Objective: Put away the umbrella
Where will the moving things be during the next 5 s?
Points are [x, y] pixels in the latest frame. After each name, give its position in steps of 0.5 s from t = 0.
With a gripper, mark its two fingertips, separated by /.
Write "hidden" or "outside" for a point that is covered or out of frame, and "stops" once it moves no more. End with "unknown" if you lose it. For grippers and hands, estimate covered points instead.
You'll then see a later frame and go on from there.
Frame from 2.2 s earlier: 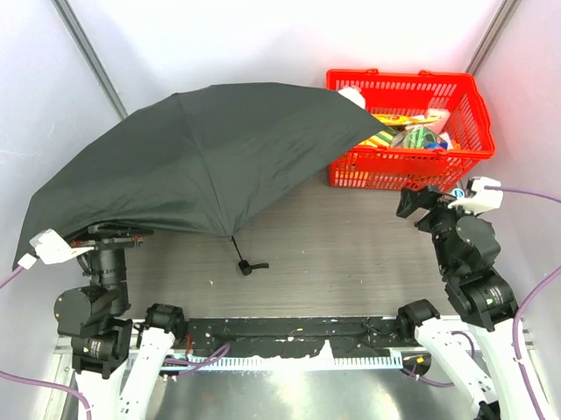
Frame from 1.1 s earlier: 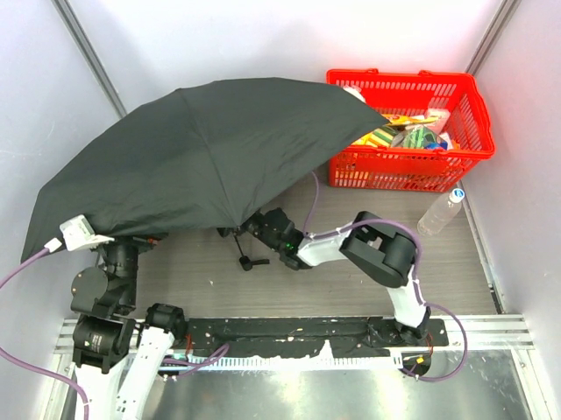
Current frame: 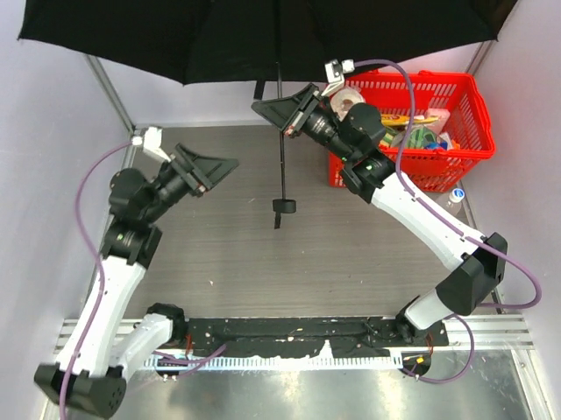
black folding umbrella: [272, 31] [269, 29] [266, 27] [263, 25] [234, 17] [219, 16] [199, 24] [174, 36] [189, 26] [215, 45] [247, 56]
robot's left gripper: [228, 166]/[236, 160] [245, 134]/[240, 140] [278, 148]/[276, 148] [271, 147]/[272, 147] [237, 150]/[238, 151] [252, 147]/[261, 150] [244, 149]/[246, 149] [220, 152]/[223, 152] [225, 159]/[227, 159] [229, 150]/[246, 149] [243, 150]/[253, 154]
robot's right gripper: [251, 107]/[252, 107] [245, 121]/[245, 120] [238, 97]/[237, 97] [233, 93]/[232, 93] [215, 53]/[216, 54] [200, 65]/[199, 65] [197, 79]/[198, 81] [187, 55]/[203, 57] [184, 84]/[191, 83] [199, 100]/[201, 100] [221, 93]/[222, 93]

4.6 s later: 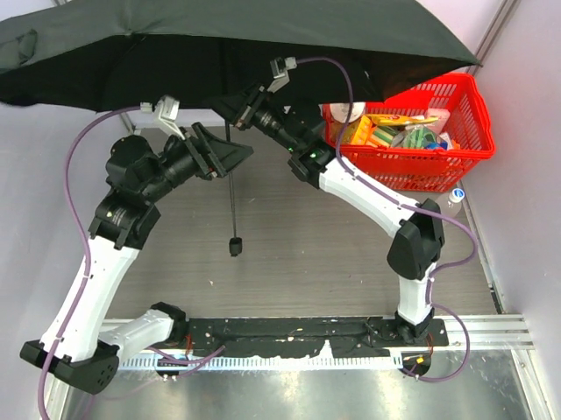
black folding umbrella: [224, 54] [256, 57] [267, 65] [265, 46] [267, 56] [258, 55] [243, 62] [210, 80] [181, 73] [187, 61] [189, 93]
robot's left gripper: [238, 148]/[252, 147] [225, 147]/[239, 153] [278, 157]/[279, 158] [277, 161]/[277, 161] [276, 170]/[276, 170] [274, 171]/[275, 171] [265, 163]/[266, 163] [230, 193]/[232, 193] [208, 168]/[209, 168] [211, 164]/[213, 164] [210, 191]/[215, 190]
robot's right gripper: [204, 101]/[205, 101] [229, 91]/[230, 91] [236, 86]/[236, 86] [245, 68]/[253, 70] [250, 33]/[258, 42] [259, 18]/[263, 25] [239, 30]/[241, 33] [209, 98]/[211, 100] [164, 76]/[168, 78] [181, 84]/[184, 86] [194, 122]/[197, 124]

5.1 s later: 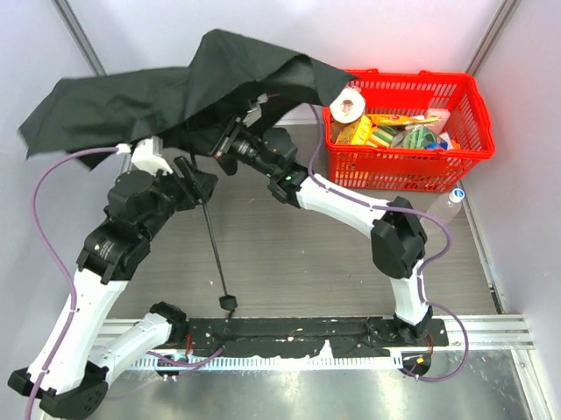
black folding umbrella: [188, 107] [191, 103] [200, 70] [202, 102] [219, 112] [241, 119] [273, 137] [279, 149] [275, 158] [274, 165] [267, 180]
robot's left gripper: [199, 180]/[217, 175] [206, 206]/[233, 201] [235, 214]/[238, 214] [220, 196]/[222, 195] [207, 192]/[225, 187] [188, 210]/[212, 212] [135, 149]/[163, 138] [200, 139]/[227, 132] [216, 124]/[232, 116] [216, 126]/[217, 126] [214, 136]/[227, 130]
robot's right gripper: [184, 136]/[186, 138] [186, 131]/[189, 133] [194, 85]/[196, 86] [198, 172]/[201, 173] [201, 136]/[203, 137] [220, 141]/[222, 139] [250, 151]/[250, 147] [250, 165]/[248, 161] [237, 170]/[236, 166] [235, 186]/[240, 174] [254, 212]/[255, 211]

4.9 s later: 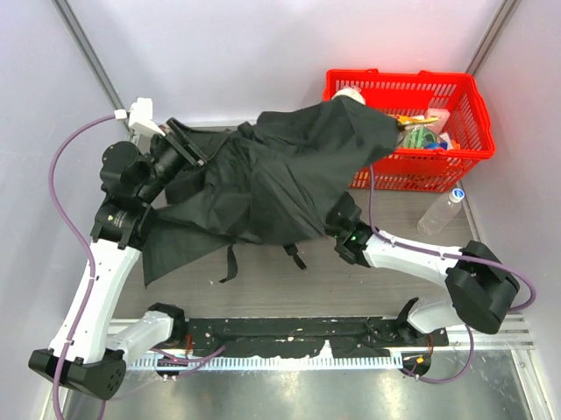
black folding umbrella: [265, 180] [286, 182] [279, 179] [281, 169] [281, 162] [279, 159] [279, 174] [282, 175] [279, 158] [290, 165] [278, 164]
robot's left gripper: [217, 135]/[225, 131] [193, 160]/[214, 154] [230, 138]/[246, 143] [248, 139]/[250, 140] [204, 151]/[232, 164] [204, 130]/[227, 125] [244, 130]/[246, 133] [252, 131]/[252, 136] [215, 133]/[232, 150] [215, 129]/[240, 122] [217, 138]/[239, 125]
robot's right gripper: [253, 211]/[254, 209] [254, 191]/[254, 189] [249, 193]/[249, 191] [244, 196]/[244, 194] [258, 196]/[257, 195] [257, 199]/[256, 198] [253, 206]/[252, 204] [251, 204]/[250, 202] [257, 183]/[257, 181] [258, 169]/[260, 167] [272, 165]/[274, 163]

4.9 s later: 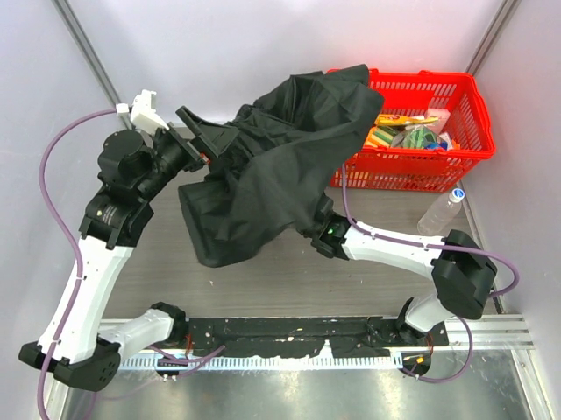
black folding umbrella: [279, 165] [271, 163] [271, 161] [266, 164] [254, 162] [256, 164] [252, 174] [251, 180] [252, 184] [252, 188] [245, 183]
robot's left gripper: [216, 140]/[238, 128] [208, 147]/[229, 126] [226, 147]/[245, 124] [238, 135]/[239, 134] [218, 138]/[220, 137] [228, 141]/[230, 140] [238, 148]/[240, 147] [243, 154]/[245, 153] [250, 163]/[252, 162] [250, 163]/[252, 163] [231, 154]/[233, 152]
robot's right gripper: [272, 164]/[274, 163] [269, 166]/[272, 164] [266, 175]/[268, 172] [258, 185]/[270, 173] [294, 235]/[313, 219] [257, 197]/[265, 187] [244, 198]/[261, 186] [288, 204]/[308, 184] [269, 190]/[292, 168] [262, 190]/[283, 171] [271, 214]/[291, 198]

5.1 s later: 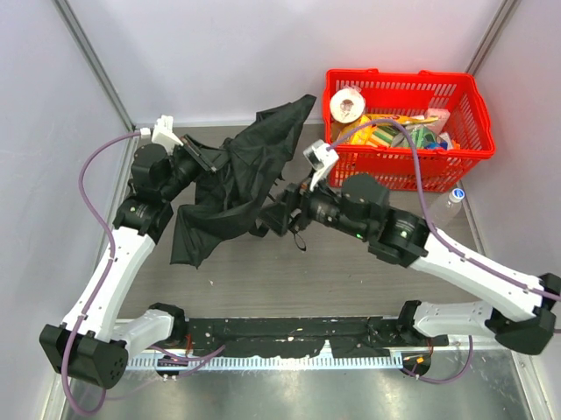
black folding umbrella: [242, 180] [242, 179] [245, 175] [245, 177] [249, 186] [253, 184] [257, 180] [253, 186] [261, 181] [275, 164] [275, 161]
robot's left gripper: [229, 153]/[231, 151] [224, 152]/[226, 150] [224, 153]/[227, 152] [226, 154]/[228, 153] [237, 161]/[239, 161] [246, 159]/[247, 160] [251, 156]/[252, 156] [255, 162]/[255, 163] [229, 148]/[240, 150] [198, 183]/[220, 179] [226, 180]/[229, 180]
robot's right gripper: [256, 210]/[278, 195] [248, 192]/[249, 192] [237, 203]/[237, 203] [263, 220]/[282, 199] [271, 183]/[293, 162] [253, 193]/[272, 171] [243, 190]/[265, 170] [245, 189]/[248, 186] [251, 196]/[255, 191] [255, 158]/[262, 155] [251, 164]/[257, 161]

